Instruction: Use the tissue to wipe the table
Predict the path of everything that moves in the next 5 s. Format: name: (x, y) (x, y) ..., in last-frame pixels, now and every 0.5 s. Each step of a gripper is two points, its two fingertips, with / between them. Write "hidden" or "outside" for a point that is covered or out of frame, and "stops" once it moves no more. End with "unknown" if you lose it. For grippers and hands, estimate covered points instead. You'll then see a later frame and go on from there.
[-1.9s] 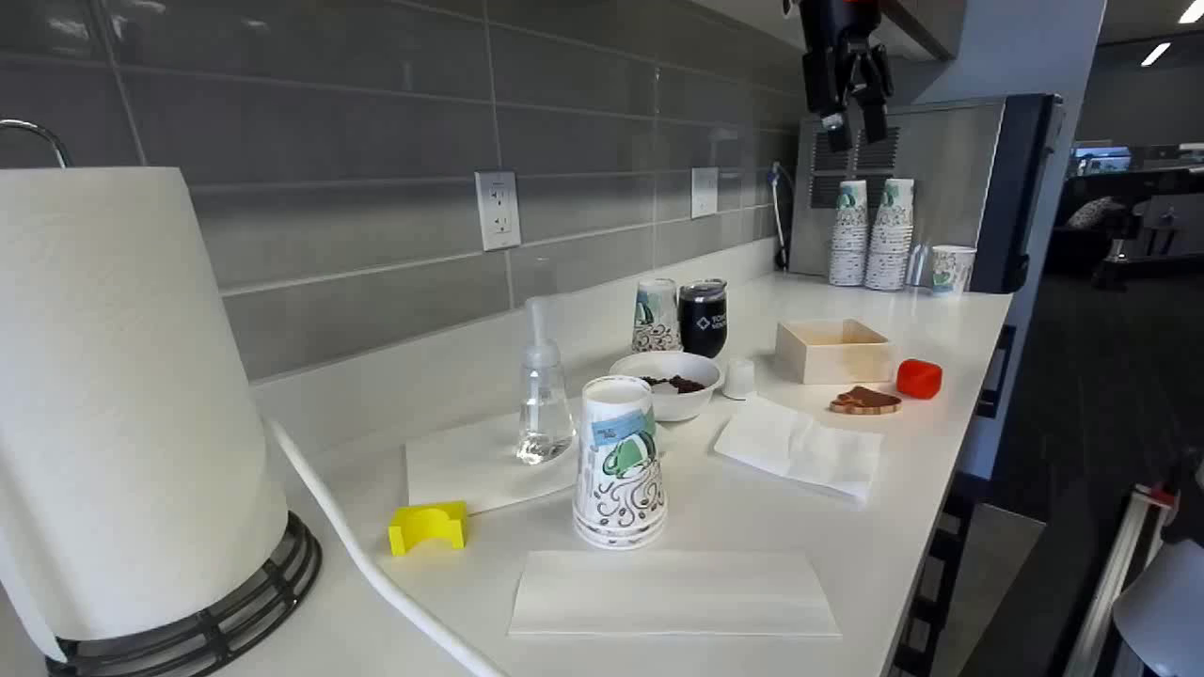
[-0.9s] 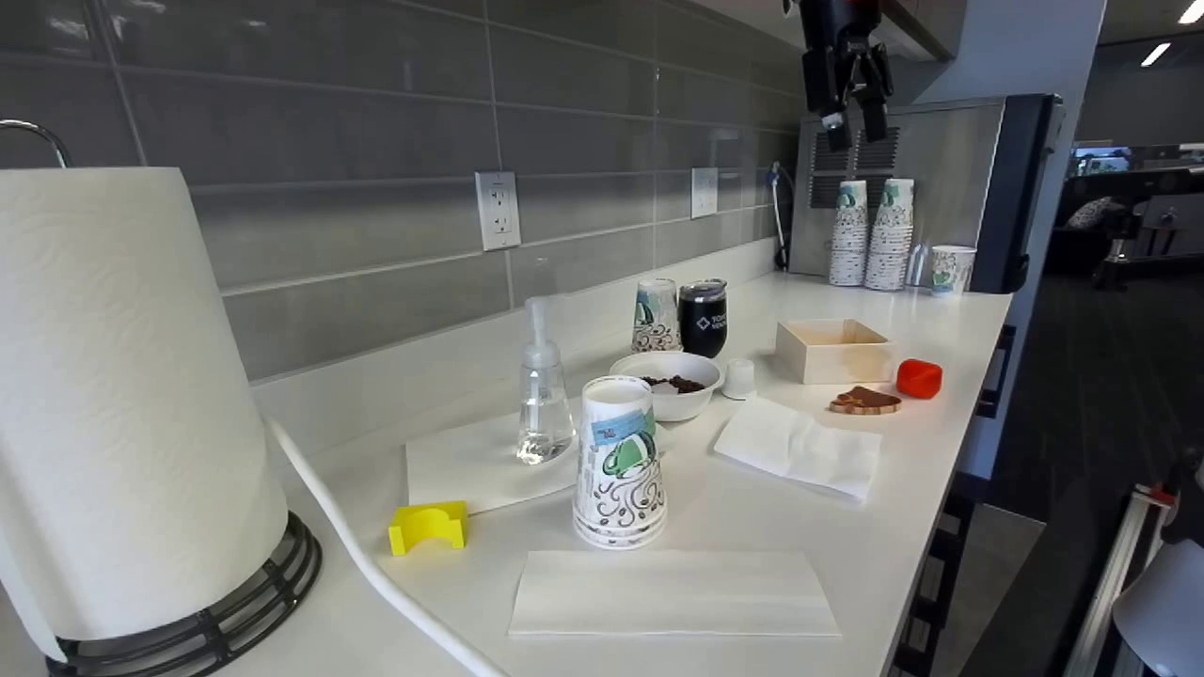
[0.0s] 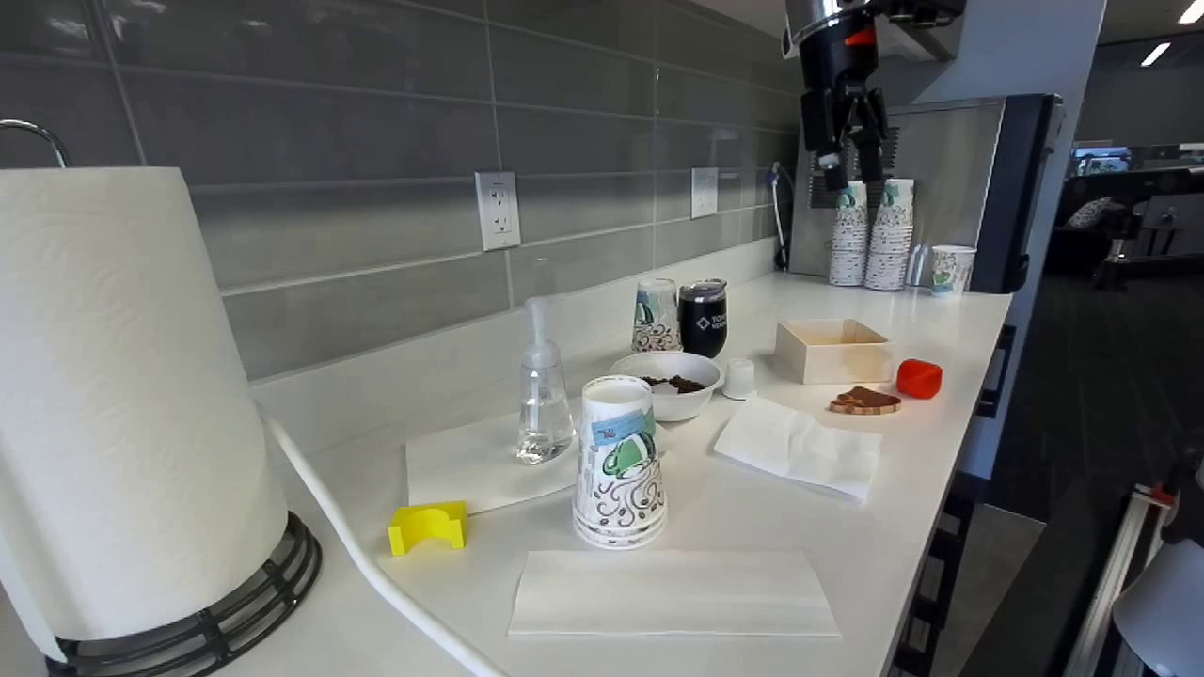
white tissue: (798, 448) (798, 448) (798, 448) (799, 451) (801, 455) (802, 459) (787, 463) (771, 467) (774, 465) (808, 440) (800, 420)
gripper: (873, 183)/(841, 192) (881, 256)/(857, 268) (846, 323)/(827, 344) (794, 354)/(767, 378) (797, 397)/(768, 425) (800, 438)/(783, 457) (784, 444)/(783, 445) (755, 456)/(754, 457) (768, 473)/(767, 474) (814, 442)/(814, 443) (803, 420)/(803, 420)

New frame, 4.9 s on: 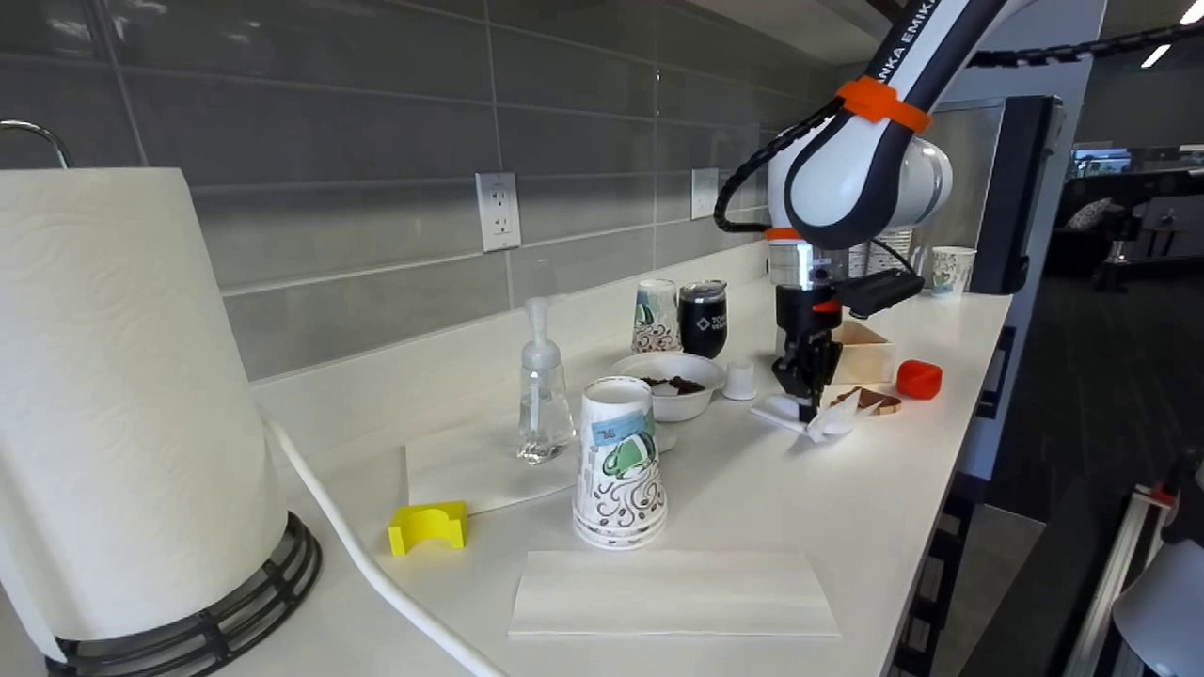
white tissue: (807, 416) (782, 433) (794, 465) (830, 465) (848, 435) (819, 423) (786, 451) (798, 455) (827, 447) (823, 444) (796, 444)
gripper: (809, 419)/(808, 419) (780, 436)/(779, 436) (770, 472)/(770, 473) (847, 488)/(847, 488) (852, 443)/(852, 444) (822, 424)/(821, 424) (783, 453)/(783, 453) (778, 490)/(778, 491) (823, 474)/(823, 475) (832, 434)/(832, 434) (793, 440)/(793, 440)

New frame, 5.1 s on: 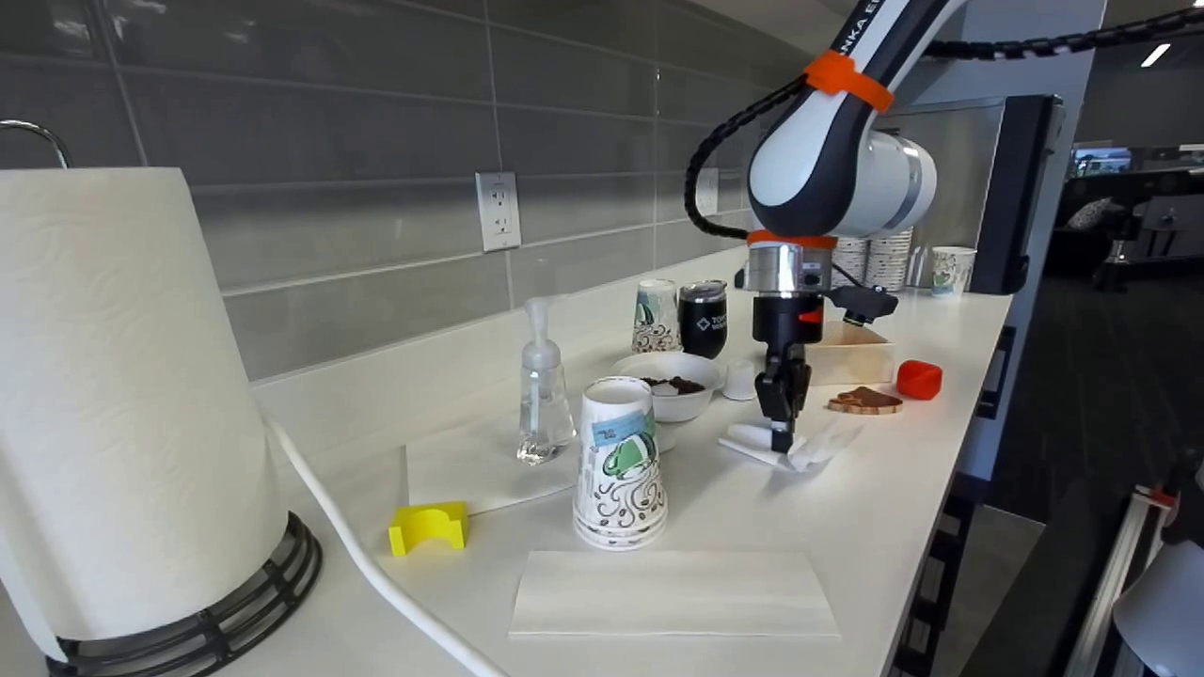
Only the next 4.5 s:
white tissue: (788, 444) (786, 471) (814, 471) (814, 451) (791, 448) (767, 446) (776, 495) (787, 547) (726, 596) (709, 635)
gripper: (783, 448)/(782, 448) (772, 482)/(772, 483) (819, 487)/(819, 487) (815, 445)/(815, 446) (816, 446)/(815, 446) (766, 446)/(766, 447) (772, 483)/(773, 484) (765, 535)/(766, 536) (704, 578)/(708, 585) (658, 568)/(686, 631)

